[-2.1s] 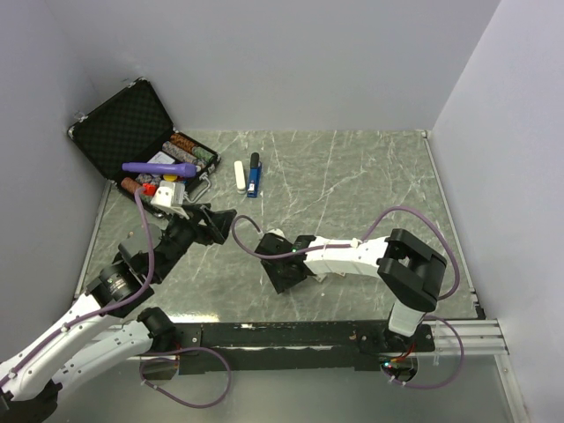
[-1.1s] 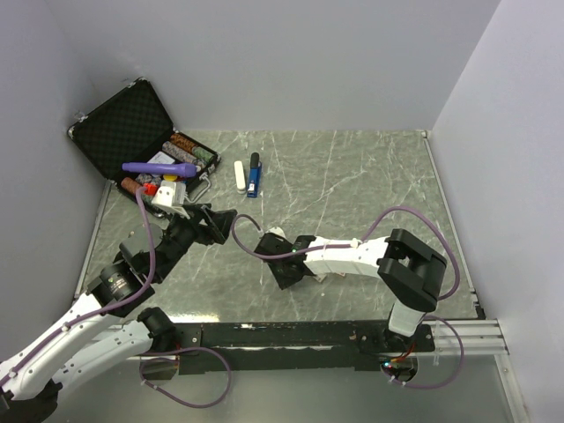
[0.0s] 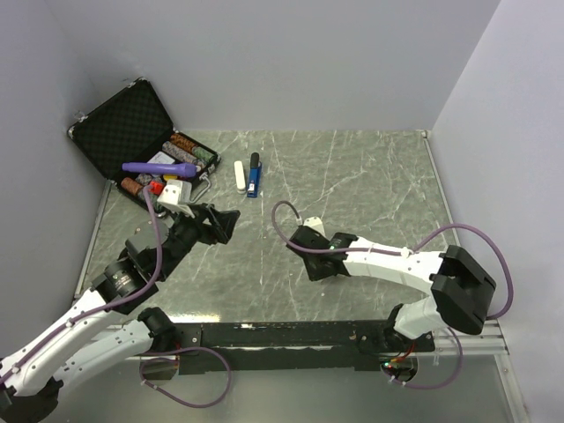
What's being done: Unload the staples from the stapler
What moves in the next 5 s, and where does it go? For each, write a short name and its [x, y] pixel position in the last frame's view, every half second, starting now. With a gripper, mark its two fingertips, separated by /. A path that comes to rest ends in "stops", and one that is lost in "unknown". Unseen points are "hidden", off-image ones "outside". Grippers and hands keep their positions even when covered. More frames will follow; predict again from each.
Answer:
small white staple box sleeve: hidden hidden hidden hidden [342, 267] [342, 267] [342, 267] [342, 267] [340, 266] [332, 263] [318, 258]
robot's left gripper: [214, 205]/[238, 210] [215, 206]/[240, 211] [215, 206]/[240, 211] [217, 206]/[241, 212] [232, 214]/[255, 220] [245, 225]/[266, 231] [247, 229]/[267, 235] stops
robot's right gripper: [316, 273]/[319, 272] [320, 275]/[324, 273] [319, 275]/[323, 274] [319, 273]/[325, 271] [333, 260]/[343, 260] [341, 266]/[358, 269] [341, 262]/[358, 268] [358, 273]/[363, 275] [352, 270]/[357, 273] [341, 262]/[346, 264] [318, 250]/[324, 251]

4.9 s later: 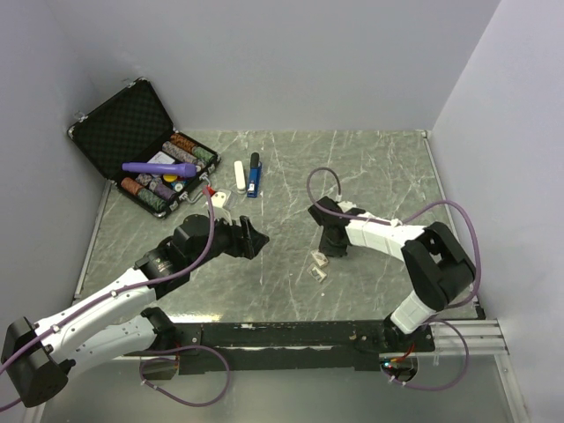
small white staple box sleeve: [319, 258] [317, 258] [316, 257] [315, 258] [312, 256] [303, 258] [286, 267] [280, 270] stops
robot's left gripper: [247, 231]/[267, 237] [247, 231]/[267, 237] [247, 231]/[268, 237] [248, 231]/[268, 238] [248, 231]/[268, 238] [248, 231]/[268, 237] [247, 230]/[267, 237] [246, 237]/[267, 242] [248, 250]/[267, 253] [254, 263]/[269, 264] [257, 270]/[272, 272]
robot's right gripper: [326, 253]/[331, 254] [299, 248]/[304, 249] [316, 239]/[325, 242] [324, 252]/[337, 255] [319, 250]/[332, 255] [305, 250]/[318, 253] [281, 259]/[294, 260] [285, 256]/[298, 257] [301, 267]/[313, 267] [317, 268]/[329, 268] [323, 269]/[336, 270]

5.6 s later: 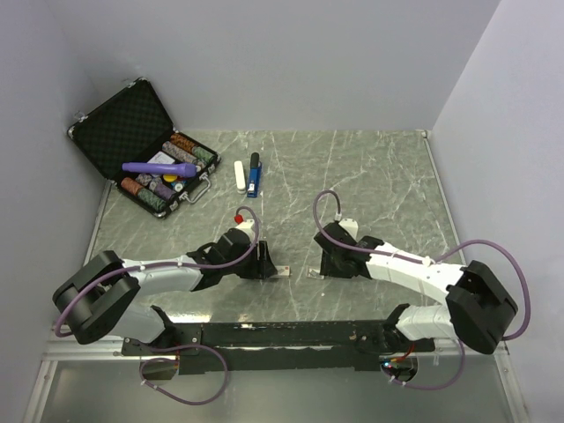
small cardboard tray of staples: [316, 273] [317, 272] [318, 273] [316, 271] [312, 273] [304, 270] [303, 274] [301, 275] [300, 272] stops
robot's left gripper: [261, 270]/[276, 271] [261, 270]/[276, 271] [262, 270]/[276, 271] [265, 270]/[274, 271] [264, 270]/[268, 271] [266, 271]/[267, 272] [270, 270]/[270, 270] [270, 272]/[270, 272] stops
robot's right gripper: [324, 271]/[336, 272] [325, 272]/[333, 273] [327, 272]/[327, 272] [325, 271]/[325, 271] [320, 272]/[320, 272] [312, 268]/[312, 268] [311, 272]/[311, 272] [309, 273]/[309, 273] [308, 271]/[308, 271] stops

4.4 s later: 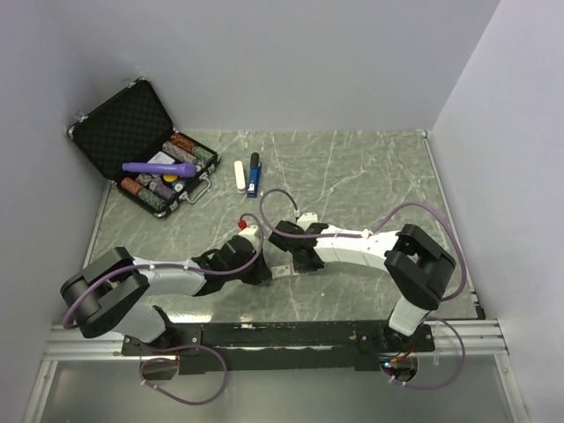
small white staple box sleeve: [281, 271] [281, 271] [282, 272] [282, 273] [283, 273] [286, 274] [289, 275] [290, 275] stops
robot's left gripper: [271, 275]/[271, 275] [271, 275]/[271, 275] [271, 276]/[271, 276] [273, 277]/[273, 277] [275, 277]/[275, 277] [278, 277]/[278, 277] [279, 277]/[279, 277] [279, 277]/[279, 277] stops
robot's right gripper: [308, 267]/[308, 267] [307, 267]/[307, 267] [307, 267]/[307, 267] [303, 265]/[303, 265] [302, 269]/[302, 269] [305, 271]/[305, 271] [309, 273]/[311, 273] [313, 271]/[319, 270] [307, 268]/[316, 267] [314, 268]/[317, 268] [318, 273]/[318, 273]

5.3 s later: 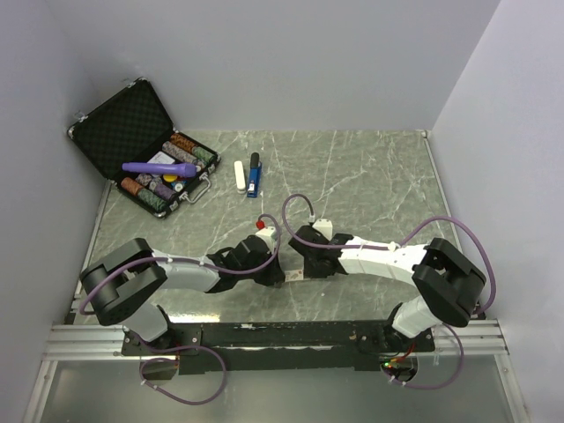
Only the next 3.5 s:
robot's left gripper: [284, 278]/[284, 278] [285, 278]/[285, 278] [285, 277]/[285, 277] [276, 274]/[282, 276] [261, 251]/[275, 255] [244, 232]/[273, 240] [238, 222]/[268, 229] [237, 218]/[268, 225]
robot's right gripper: [312, 273]/[312, 273] [306, 275]/[306, 275] [307, 275]/[307, 275] [313, 266]/[317, 265] [313, 255]/[334, 255] [321, 243]/[351, 243] [322, 230]/[352, 229] [333, 220]/[365, 220]

